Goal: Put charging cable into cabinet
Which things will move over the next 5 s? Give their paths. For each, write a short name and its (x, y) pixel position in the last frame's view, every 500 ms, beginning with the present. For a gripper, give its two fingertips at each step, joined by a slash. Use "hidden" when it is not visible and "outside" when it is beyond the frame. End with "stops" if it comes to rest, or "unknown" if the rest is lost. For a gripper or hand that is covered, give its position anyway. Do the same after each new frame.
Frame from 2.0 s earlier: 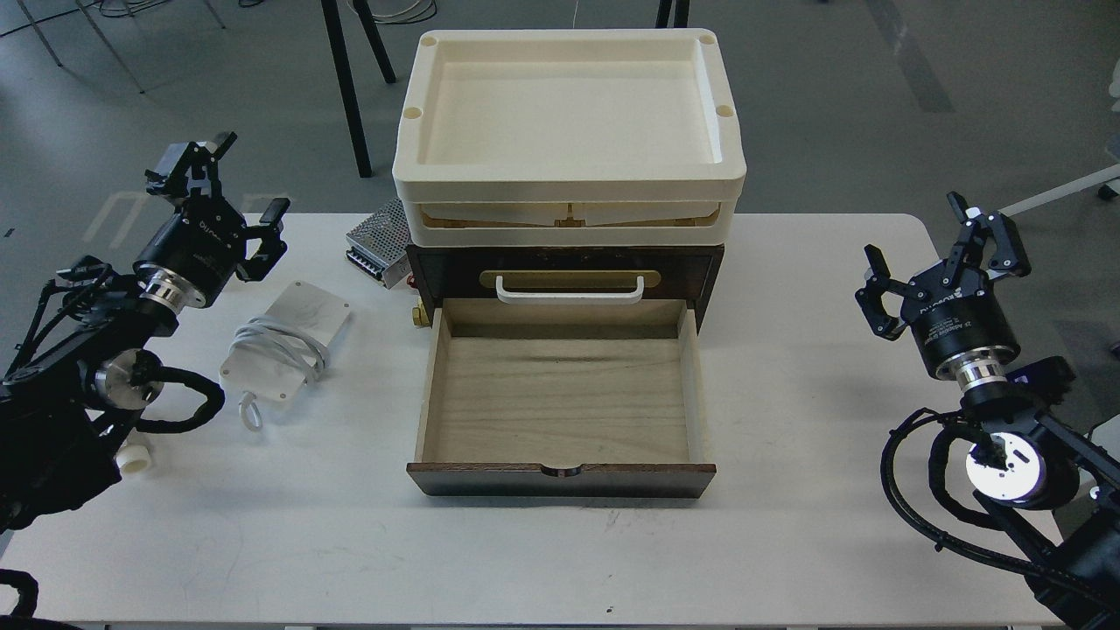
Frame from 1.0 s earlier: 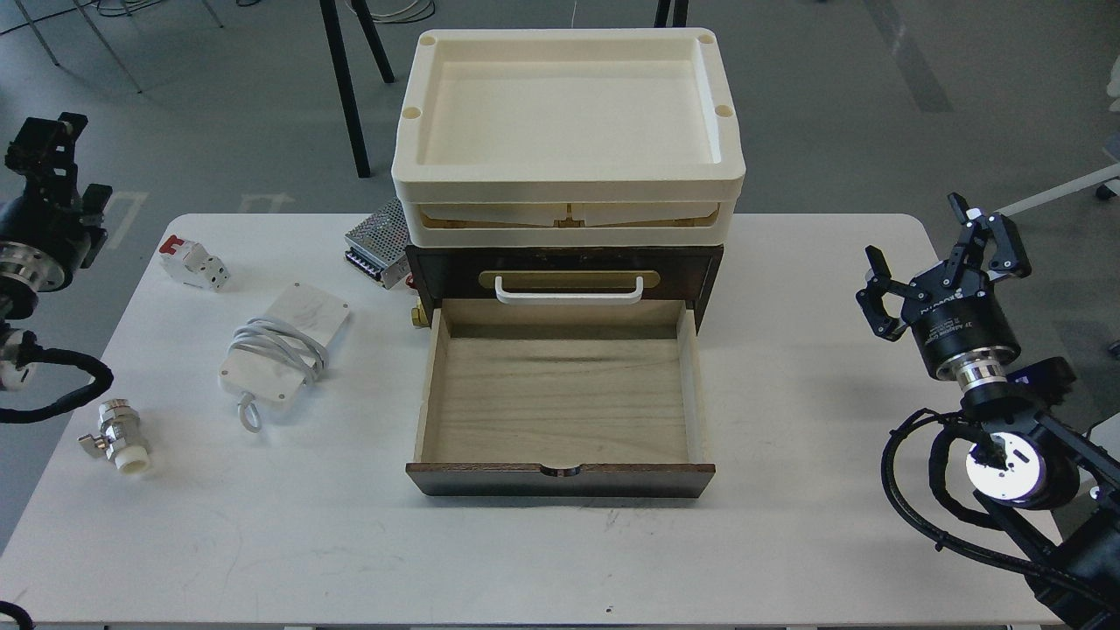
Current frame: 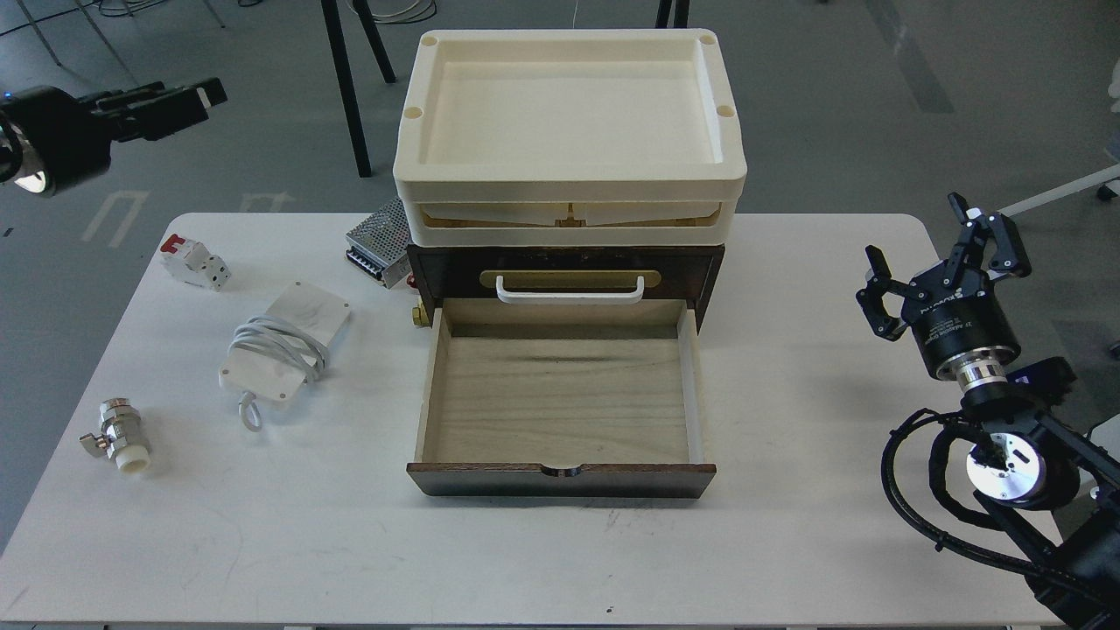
white power strip with coiled cable: (285, 347) (285, 347) (286, 346) (289, 345) (306, 327) (305, 331) (305, 322) (263, 303) (124, 231) (32, 163) (11, 12)
robot's left gripper: (207, 100)/(156, 108) (267, 266)/(215, 233) (263, 350)/(215, 315) (261, 362)/(220, 335) (267, 327)/(249, 318) (262, 347)/(250, 341) (258, 341)/(258, 341) (214, 325)/(214, 325) (72, 273)/(72, 273) outside outside

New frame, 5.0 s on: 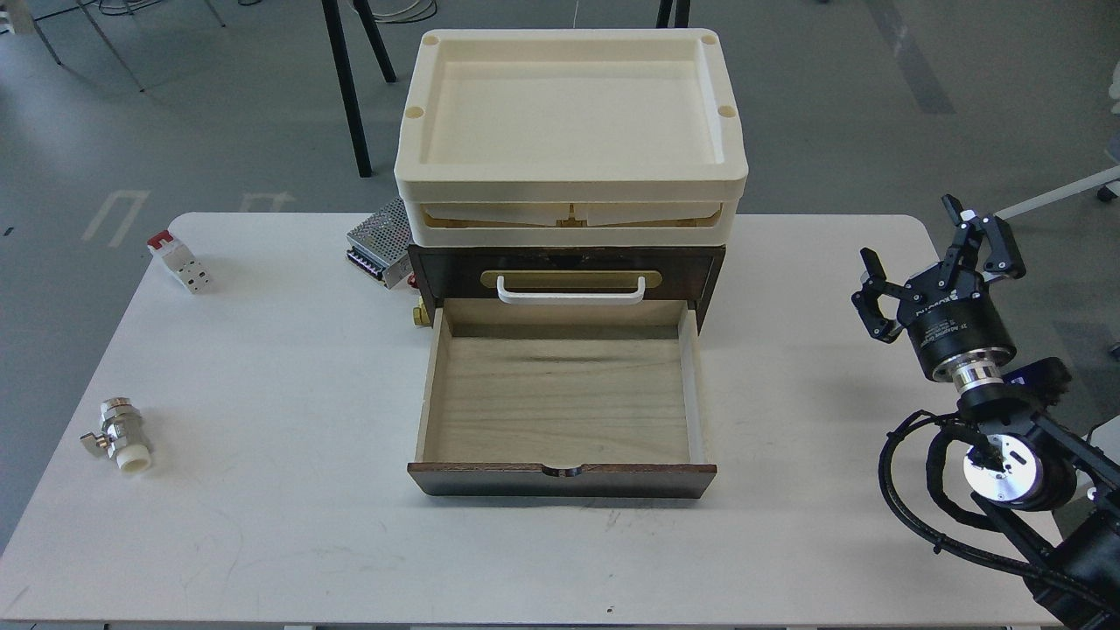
white power strip with coiled cable: (11, 12) hidden (485, 38) (556, 295) (544, 360) (533, 355) (545, 372) (547, 392) stops
robot's left gripper: outside outside (382, 16)/(382, 16) (488, 263)/(488, 263) (491, 343)/(491, 343) (485, 343)/(485, 342) (504, 365)/(496, 359) (522, 393)/(488, 365) (510, 378)/(469, 347) (380, 317)/(338, 311) (214, 218)/(209, 272)
robot's right gripper: (946, 206)/(870, 252) (946, 206)/(870, 252) (946, 205)/(870, 252) (946, 205)/(870, 251) (946, 205)/(871, 251) (947, 204)/(871, 251) (946, 205)/(870, 251) (946, 205)/(871, 251) (946, 205)/(871, 251) (933, 205)/(858, 251) (904, 209)/(833, 258)

